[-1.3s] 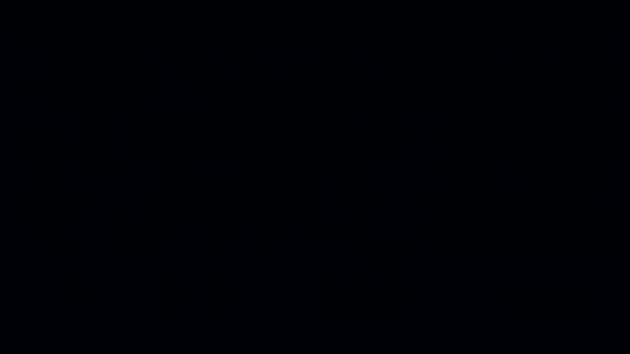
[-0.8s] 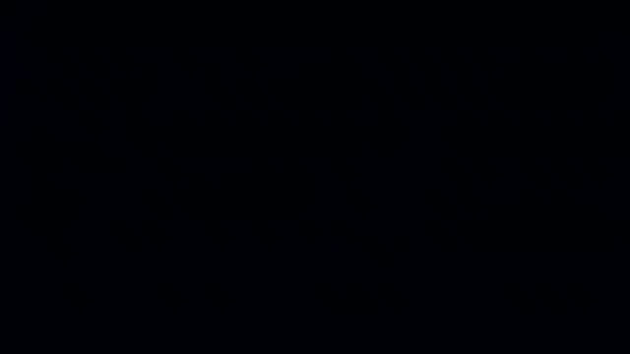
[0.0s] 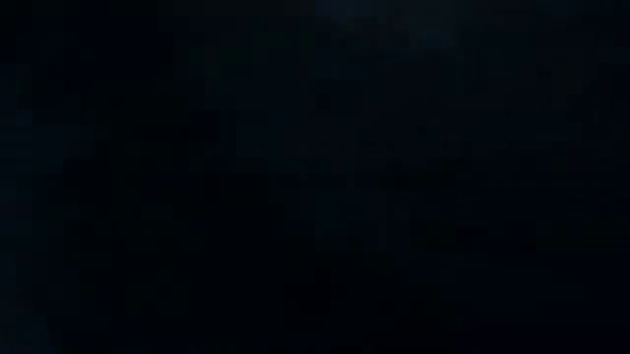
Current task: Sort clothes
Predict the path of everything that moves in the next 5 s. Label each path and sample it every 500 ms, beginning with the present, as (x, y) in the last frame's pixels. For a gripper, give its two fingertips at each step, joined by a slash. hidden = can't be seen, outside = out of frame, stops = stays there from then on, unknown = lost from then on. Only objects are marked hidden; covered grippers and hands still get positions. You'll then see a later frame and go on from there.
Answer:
light blue shirt: hidden (202, 162) (268, 130) (254, 124) (240, 118) (234, 117) (234, 117) (232, 119) (227, 121) (222, 123) (219, 118)
white patterned shirt: hidden hidden (246, 197) (230, 198) (215, 200) (209, 201) (209, 201) (210, 201) (213, 202) (215, 202) (223, 195)
black robot gripper: outside outside outside outside (219, 59)/(241, 75) (239, 63)/(259, 77) (272, 70)/(290, 82) (291, 87)/(307, 97) (289, 118)/(306, 128) (286, 150)/(304, 159) (254, 124)/(268, 134)

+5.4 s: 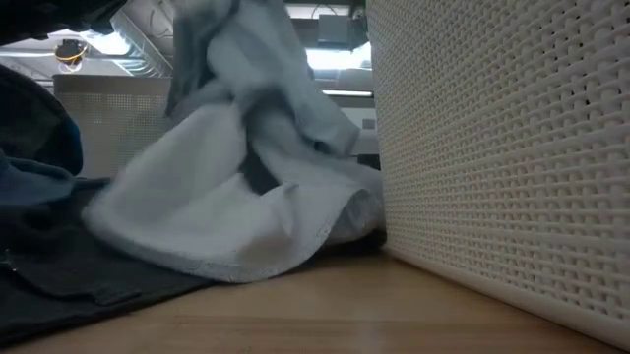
light blue shirt: (219, 98) (215, 133) (213, 134) (211, 136) (211, 136) (211, 136) (212, 126) (215, 114) hidden hidden hidden
white patterned shirt: (248, 167) (246, 93) (247, 111) (248, 128) (248, 128) (246, 129) (242, 118) (240, 103) (251, 103) (262, 98) (265, 95)
black robot gripper: outside outside outside (239, 51)/(256, 55) (280, 50)/(295, 56) (290, 110)/(302, 113) (252, 112)/(266, 115) (211, 64)/(231, 68) (233, 68)/(264, 75) (261, 56)/(295, 59) (293, 57)/(315, 55)

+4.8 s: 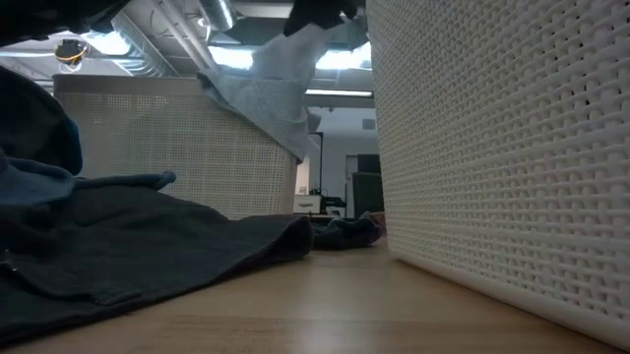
white patterned shirt: (268, 90) (262, 102) (261, 95) (261, 88) (260, 81) (250, 92) (246, 97) (246, 98) (246, 104) stops
black robot gripper: (285, 34)/(311, 29) (306, 91)/(320, 94) (300, 68)/(313, 75) (294, 44)/(306, 55) (288, 20)/(299, 35) (267, 66)/(282, 76) (259, 82)/(276, 89) (262, 79)/(276, 83) (286, 81)/(299, 97) (293, 84)/(308, 96) (297, 87)/(313, 94)

